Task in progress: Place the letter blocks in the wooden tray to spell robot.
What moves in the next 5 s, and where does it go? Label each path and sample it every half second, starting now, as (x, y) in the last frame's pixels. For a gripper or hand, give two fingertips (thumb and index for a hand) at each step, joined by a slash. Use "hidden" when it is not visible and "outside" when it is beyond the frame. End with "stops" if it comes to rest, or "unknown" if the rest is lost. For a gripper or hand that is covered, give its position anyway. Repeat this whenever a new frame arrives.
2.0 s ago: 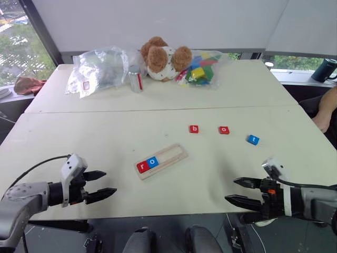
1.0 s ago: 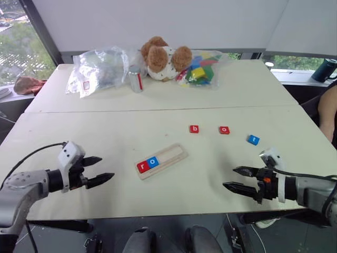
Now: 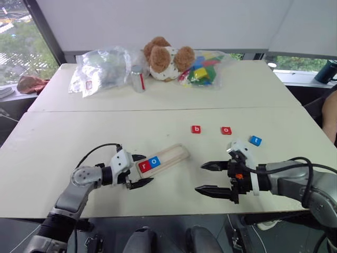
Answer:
wooden tray: (163, 161) (173, 161) (181, 160) (187, 160) (184, 159) stops
red letter r block: (145, 167) (155, 163) (163, 160) (170, 157) (166, 157) stops
blue letter o block: (154, 162) (165, 161) (174, 159) (181, 157) (179, 157) stops
red letter b block: (196, 129) (198, 130) (197, 130) (197, 130) (194, 129) (192, 128) (193, 127) (237, 147) (231, 155) stops
left gripper: (146, 157)/(154, 178) (156, 155)/(161, 174) (164, 150)/(166, 171) (170, 148)/(171, 168) (132, 135)/(137, 155) (127, 130)/(135, 150) (133, 131)/(141, 152) (151, 140)/(155, 163) (151, 140)/(156, 163) (147, 144)/(147, 169) (148, 151)/(147, 176)
right gripper: (200, 167)/(194, 189) (208, 163)/(200, 183) (218, 159)/(207, 177) (225, 155)/(213, 172) (203, 128)/(187, 135) (200, 123)/(181, 129) (198, 125)/(190, 128) (243, 147)/(232, 148) (239, 155)/(222, 152) (234, 145)/(221, 161) (236, 151)/(230, 170)

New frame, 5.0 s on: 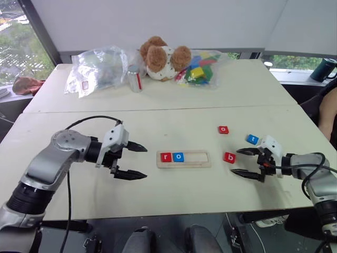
blue letter o block: (178, 157) (178, 157) (178, 157) (178, 157) (177, 157) (175, 157) (173, 157) stops
red letter b block: (230, 158) (230, 157) (201, 143) (194, 153) (189, 157) (185, 156) (183, 156) stops
left gripper: (148, 151)/(147, 176) (144, 151)/(144, 176) (140, 150)/(141, 174) (140, 152)/(142, 176) (141, 153)/(143, 176) (142, 151)/(145, 174) (142, 150)/(145, 174) (142, 149)/(145, 173) (143, 149)/(146, 172) (146, 142)/(150, 165) (149, 134)/(155, 157)
right gripper: (236, 151)/(230, 170) (231, 152)/(226, 162) (201, 138)/(201, 149) (194, 147)/(194, 158) (187, 151)/(189, 163) (184, 150)/(185, 161) (182, 150)/(182, 161) (181, 151)/(181, 162) (176, 146)/(179, 164) (196, 136)/(191, 149) (220, 130)/(208, 135)
human hand: outside (316, 124)/(323, 134) (320, 121)/(322, 125) (318, 120)/(320, 123) outside outside outside outside outside outside outside

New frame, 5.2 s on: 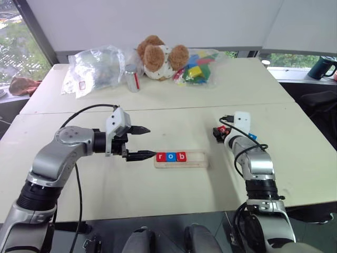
red letter o block: (222, 130) (227, 139) (231, 151) (236, 161) (237, 162) (237, 161) (227, 154) (207, 151) (197, 155) (194, 155) (191, 156)
left gripper: (151, 131)/(157, 153) (152, 133)/(158, 155) (155, 135)/(160, 158) (156, 138)/(160, 162) (152, 145)/(154, 170) (149, 148)/(151, 173) (147, 147)/(149, 172) (147, 147)/(149, 172) (148, 148)/(150, 172) stops
right gripper: (229, 128)/(215, 129) (233, 137)/(219, 136) (239, 148)/(224, 146) (242, 151)/(227, 152) (236, 138)/(226, 156) (234, 151)/(231, 168) (226, 148)/(224, 160) (205, 145)/(204, 157) (194, 149)/(194, 161) (191, 150)/(191, 161) (188, 149)/(188, 163)
human hand: outside outside outside outside outside outside outside (318, 126)/(325, 137) (319, 126)/(326, 138) (316, 123)/(323, 134) (313, 120)/(320, 132)

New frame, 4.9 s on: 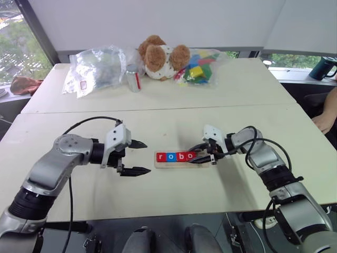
blue letter t block: hidden hidden hidden hidden hidden (251, 139) (249, 138) (242, 140) (232, 150) (227, 153) (227, 153)
left gripper: (148, 147)/(151, 170) (147, 147)/(150, 170) (147, 145)/(151, 168) (147, 144)/(151, 168) (150, 142)/(154, 165) (156, 138)/(160, 161) (157, 140)/(161, 162) (155, 141)/(160, 164) (156, 141)/(160, 163) (157, 142)/(160, 165) (156, 144)/(157, 167)
right gripper: (189, 150)/(189, 162) (184, 143)/(186, 166) (192, 143)/(194, 165) (191, 139)/(192, 162) (214, 134)/(209, 148) (262, 130)/(245, 128) (258, 138)/(240, 138) (246, 138)/(235, 140) (238, 149)/(225, 148) (236, 147)/(222, 149) (238, 138)/(230, 153)

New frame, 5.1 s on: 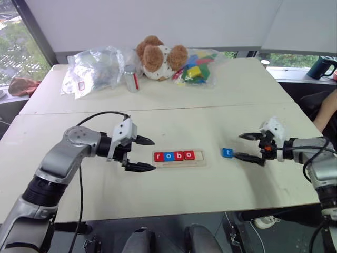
blue letter t block: (227, 153) (229, 154) (223, 152) (204, 151) (201, 154) (199, 155) (198, 155) stops
left gripper: (155, 144)/(156, 168) (151, 144)/(154, 169) (150, 144)/(152, 168) (148, 144)/(151, 168) (148, 145)/(152, 168) (148, 145)/(153, 168) (148, 145)/(153, 168) (149, 144)/(153, 167) (149, 143)/(153, 167) (145, 144)/(149, 167) (138, 145)/(143, 167)
right gripper: (239, 136)/(231, 154) (229, 144)/(227, 163) (223, 146)/(222, 157) (204, 146)/(205, 157) (201, 148)/(202, 159) (198, 149)/(199, 161) (195, 145)/(197, 163) (194, 144)/(197, 166) (197, 149)/(199, 170) (200, 145)/(200, 166) (206, 137)/(203, 158)

